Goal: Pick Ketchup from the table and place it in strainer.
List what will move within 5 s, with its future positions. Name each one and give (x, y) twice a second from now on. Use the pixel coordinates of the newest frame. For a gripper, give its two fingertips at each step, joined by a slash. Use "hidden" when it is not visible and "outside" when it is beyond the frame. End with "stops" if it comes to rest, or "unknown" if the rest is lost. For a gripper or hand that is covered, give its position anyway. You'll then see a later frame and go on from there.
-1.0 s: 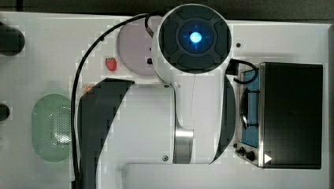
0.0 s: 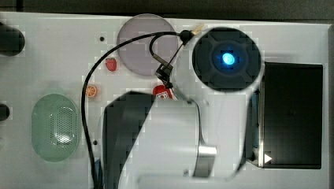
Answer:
red ketchup bottle: (165, 100) hidden (165, 100) hidden hidden hidden hidden (122, 113) (92, 114) (58, 118) hidden
gripper: (199, 98)/(169, 79) (187, 95)/(160, 95) (182, 93)/(158, 97) (180, 99)/(159, 105) (175, 105)/(155, 111) (173, 106)/(159, 110) (176, 111)/(159, 116) (157, 102)/(135, 106) (93, 116)/(71, 118) (58, 128)/(38, 127) (69, 128)/(45, 125)

